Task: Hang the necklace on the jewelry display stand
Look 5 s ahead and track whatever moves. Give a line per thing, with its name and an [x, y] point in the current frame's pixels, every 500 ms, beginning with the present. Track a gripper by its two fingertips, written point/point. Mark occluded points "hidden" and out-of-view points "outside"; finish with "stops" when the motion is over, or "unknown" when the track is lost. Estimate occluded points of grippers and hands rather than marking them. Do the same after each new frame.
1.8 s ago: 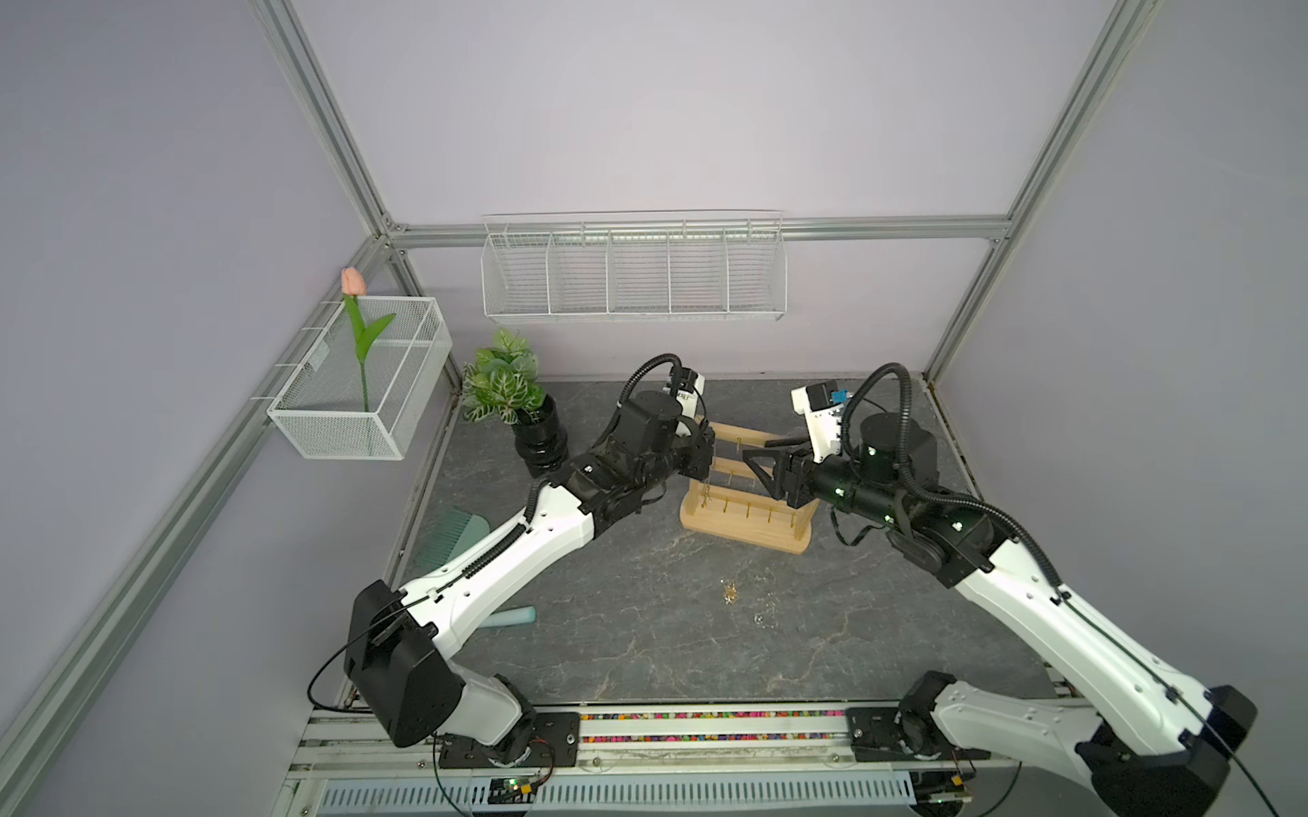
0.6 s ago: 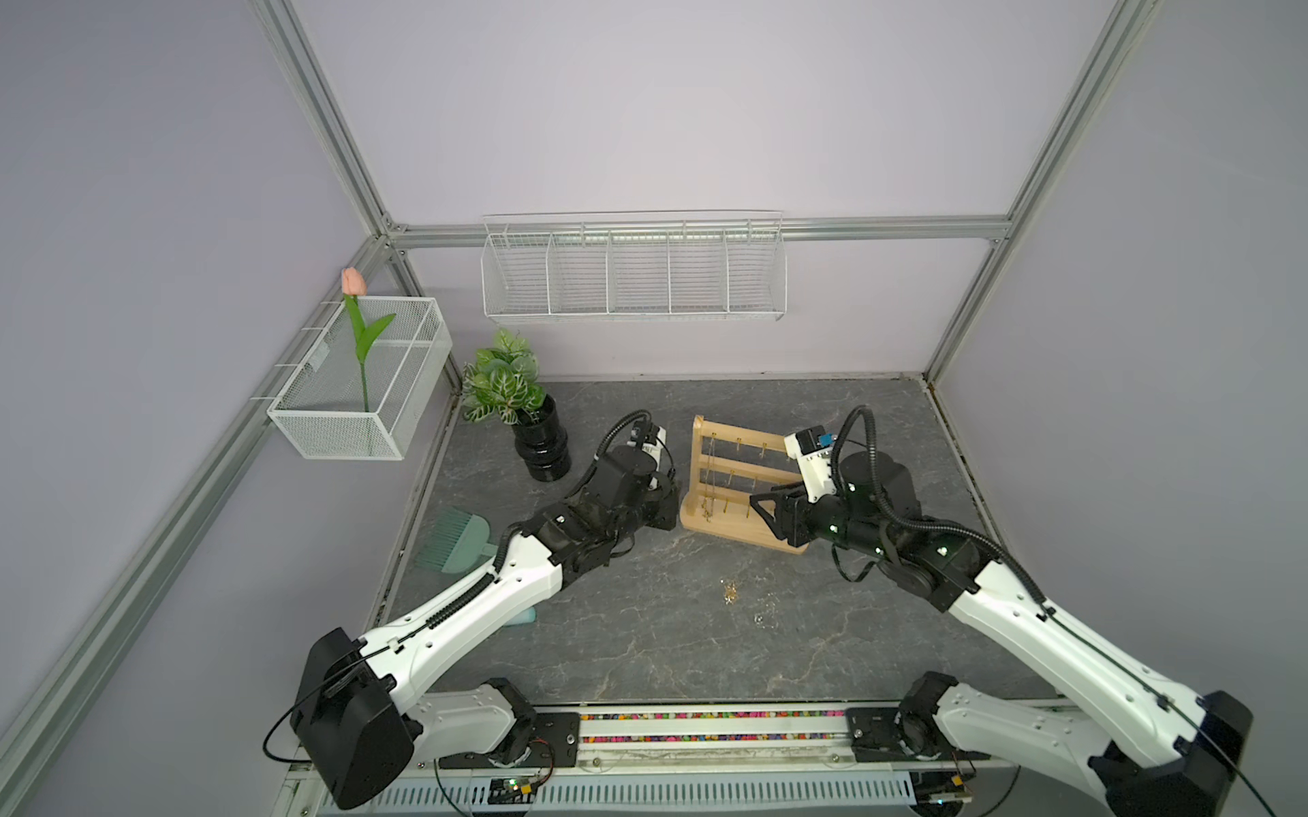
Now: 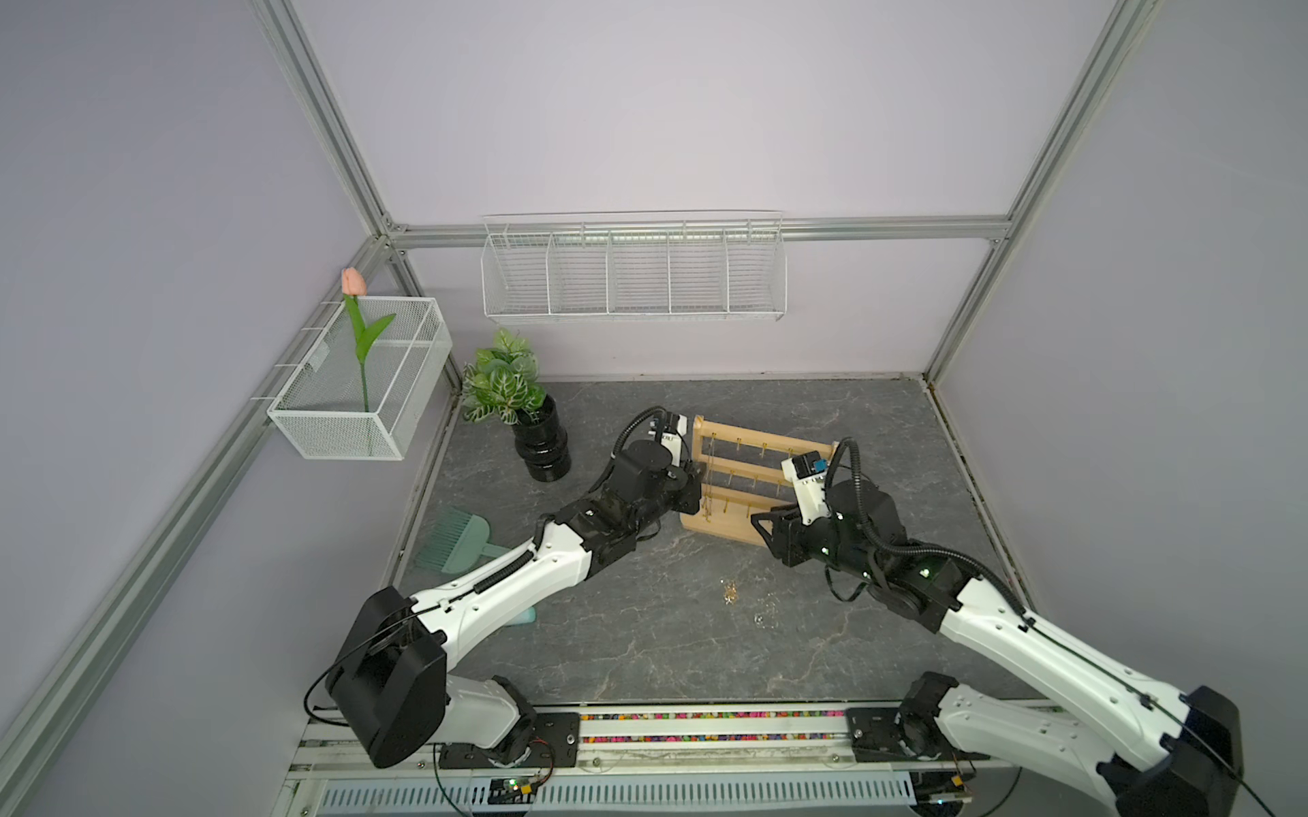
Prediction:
robot's left gripper: [692, 465]/[705, 467] [702, 462]/[711, 464] [712, 463]/[716, 464] [721, 470]/[722, 470] [718, 469]/[718, 469] [715, 473]/[716, 474] [691, 466]/[692, 466] stops
robot's right gripper: [752, 518]/[770, 512] [751, 516]/[770, 510] [751, 519]/[770, 513] [752, 522]/[770, 516] [752, 520]/[770, 514] [751, 518]/[769, 513] [750, 519]/[769, 514] [751, 519]/[769, 514] [750, 519]/[769, 514] [736, 523]/[752, 517] [715, 497]/[729, 492]

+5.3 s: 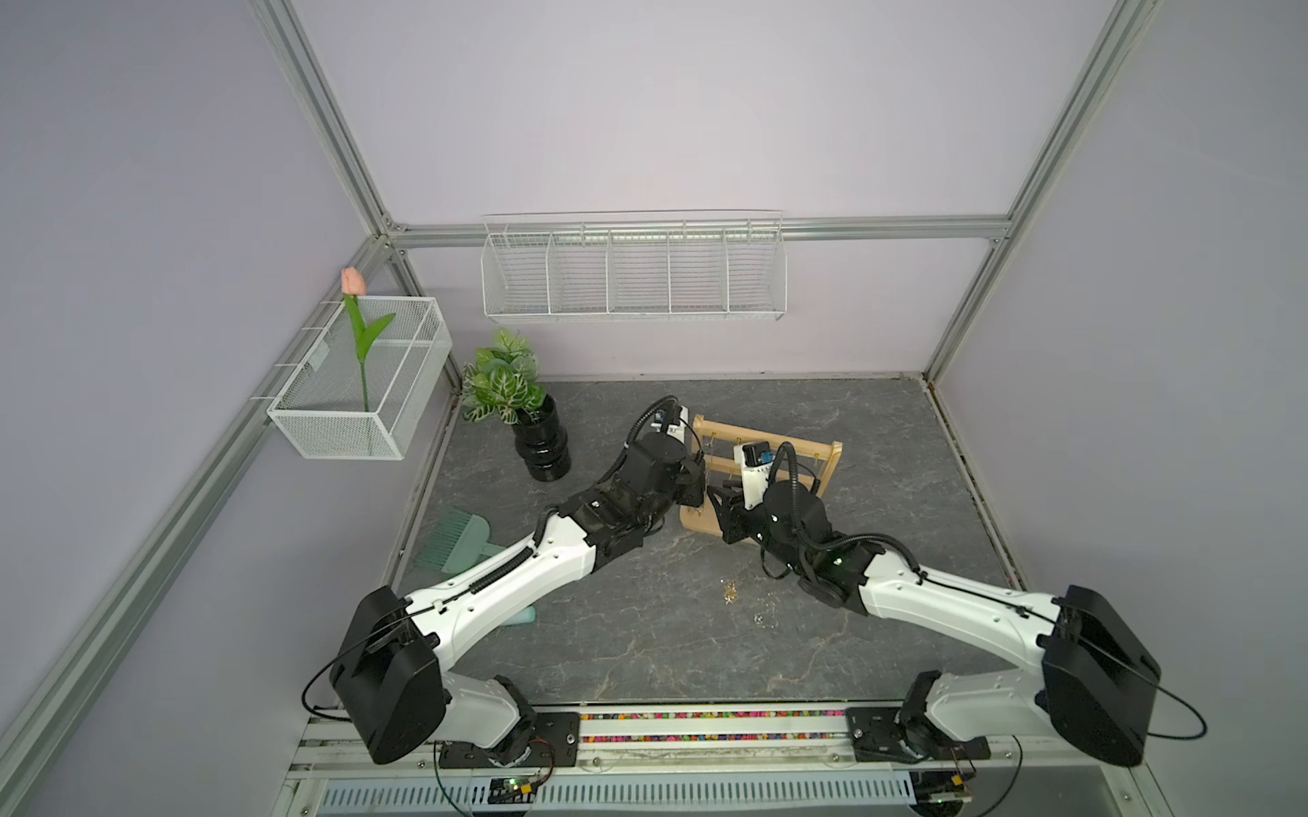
robot's right gripper: [708, 489]/[722, 484] [704, 478]/[717, 475] [704, 470]/[708, 469] [697, 472]/[699, 472] [695, 473]/[696, 472] [705, 468]/[707, 467] [712, 468]/[713, 468] stops

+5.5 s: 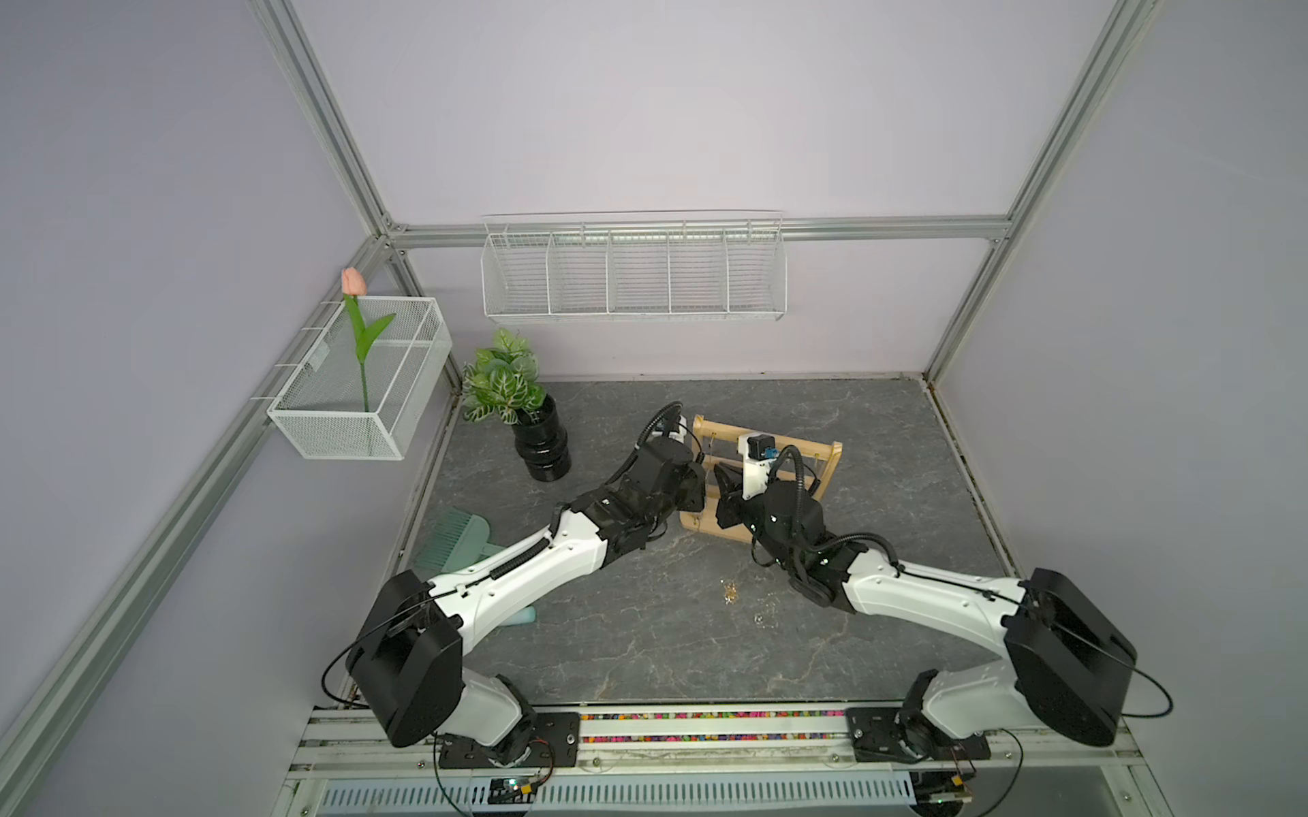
robot's left gripper: [688, 470]/[697, 471] [680, 467]/[697, 467] [671, 471]/[690, 471] [663, 473]/[683, 473] [662, 489]/[683, 489] [666, 536]/[687, 540] [697, 569]/[715, 575] [708, 605]/[725, 612] [718, 592]/[732, 596] [721, 580]/[733, 584] [728, 586]/[735, 588]
robot's right gripper: [715, 467]/[719, 466] [717, 469]/[723, 468] [719, 470]/[729, 468] [716, 485]/[736, 478] [730, 519]/[752, 509] [742, 558]/[767, 545] [783, 580]/[812, 571] [787, 592]/[814, 586] stops

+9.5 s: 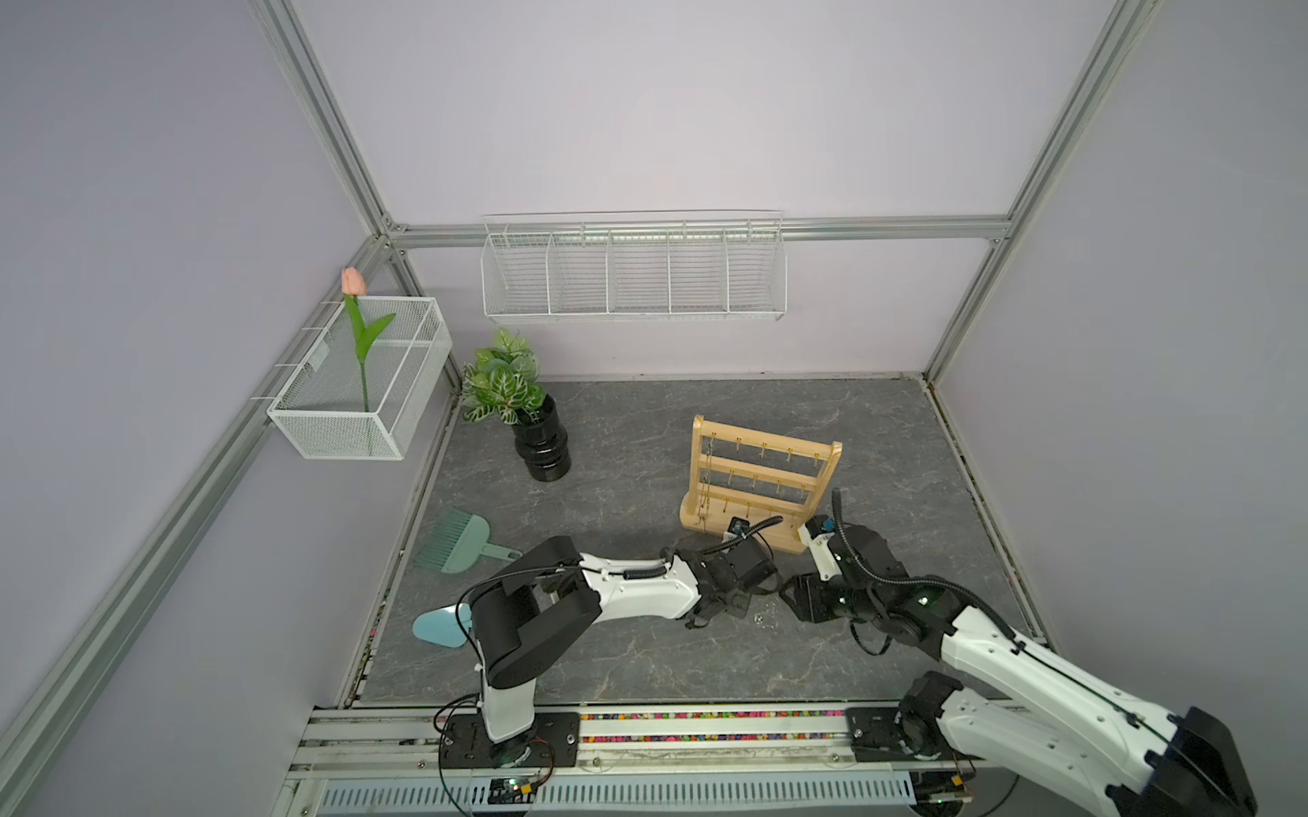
robot's left gripper: [728, 586]/[729, 586] [724, 584]/[725, 584] [720, 574]/[720, 574] [713, 547]/[713, 548] [706, 535]/[707, 535] [707, 519]/[707, 519] stops
robot's right gripper: [780, 592]/[803, 587] [780, 592]/[803, 587] [779, 592]/[802, 587] [766, 597]/[788, 589] [742, 580]/[762, 568] [716, 565]/[735, 548] [703, 561]/[715, 545] [706, 556]/[710, 551] [704, 555]/[707, 551] [699, 555]/[706, 546] [693, 557]/[698, 548]

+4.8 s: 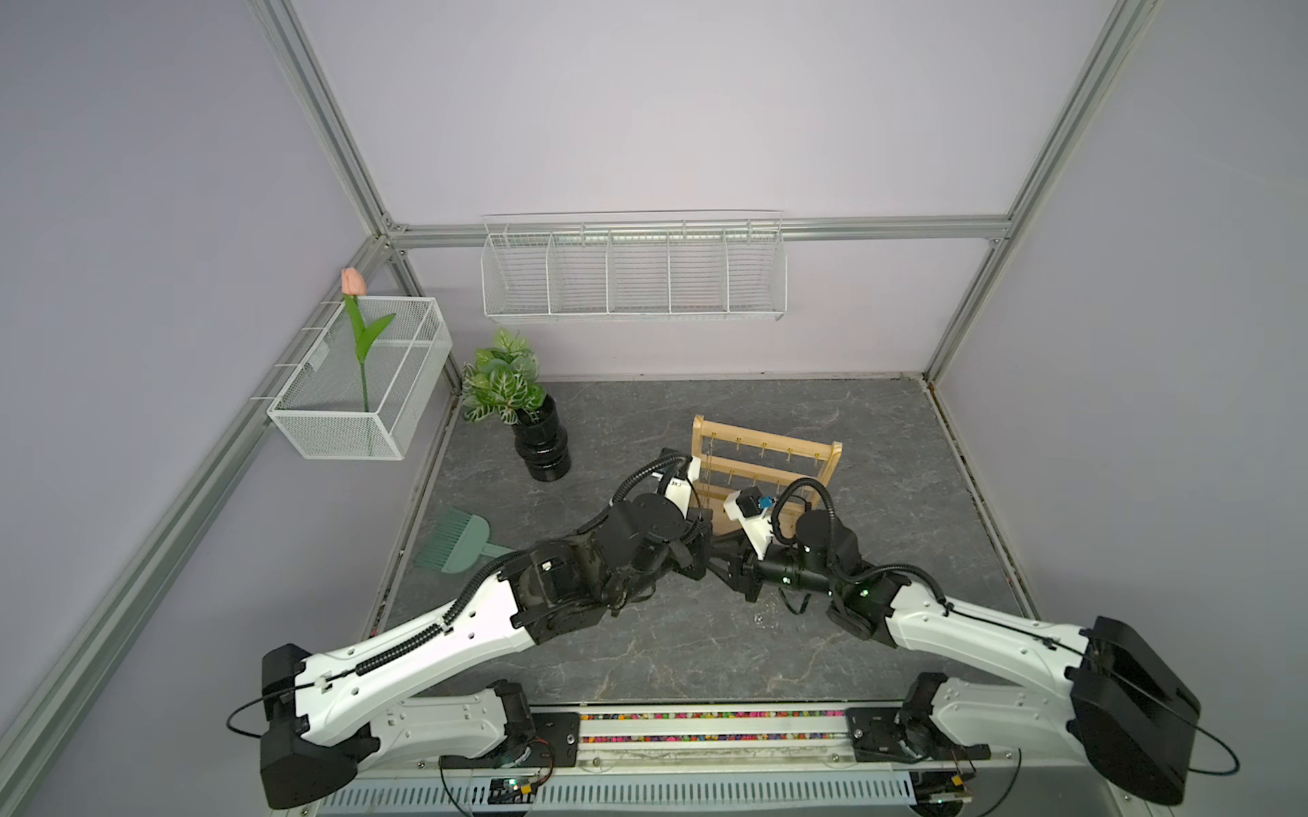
robot's right gripper: [695, 555]/[701, 546] [691, 560]/[697, 549] [692, 559]/[696, 551] [693, 558]/[695, 554] [703, 564]/[705, 562] [719, 544]/[724, 540] [709, 560]/[713, 553] [703, 568]/[707, 560] stops

